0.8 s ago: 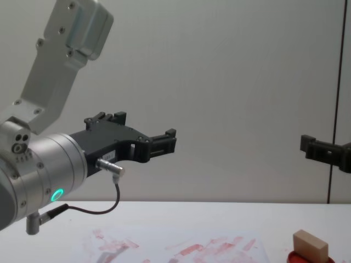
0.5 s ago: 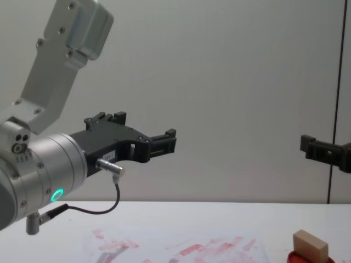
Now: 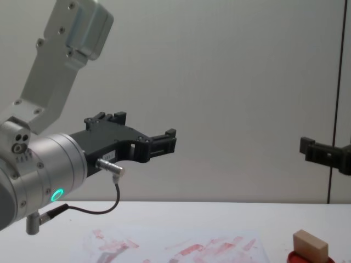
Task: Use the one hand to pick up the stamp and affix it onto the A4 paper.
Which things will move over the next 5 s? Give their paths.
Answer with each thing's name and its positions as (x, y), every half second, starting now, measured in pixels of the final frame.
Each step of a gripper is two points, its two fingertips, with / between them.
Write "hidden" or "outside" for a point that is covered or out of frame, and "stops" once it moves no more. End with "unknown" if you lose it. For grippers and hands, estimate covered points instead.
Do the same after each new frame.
tan rectangular stamp: (310, 247) (310, 247) (310, 247) (310, 247) (310, 246) (309, 243) (291, 223) (269, 213) (263, 234) (265, 258) hidden
robot's right gripper: (301, 145)/(349, 136) (297, 178)/(342, 165) (293, 219)/(333, 201) (287, 244)/(325, 225) (289, 247)/(314, 234) (296, 240)/(305, 236) (284, 214)/(293, 210) (255, 205)/(264, 200) (247, 229)/(255, 223) (248, 259)/(256, 253) outside

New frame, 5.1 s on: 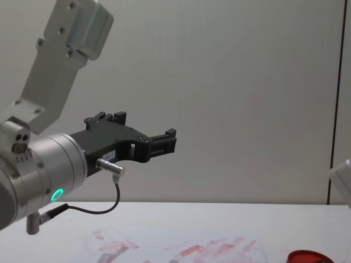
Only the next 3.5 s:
tan rectangular stamp: hidden hidden (266, 218) (288, 212) (305, 218) (312, 238) (313, 248) (313, 249)
robot's right gripper: outside outside (252, 213)/(261, 209) (275, 190)/(284, 186) (293, 216)/(302, 212) (298, 233)/(308, 228) (290, 235)/(317, 222) (282, 187)/(321, 175)

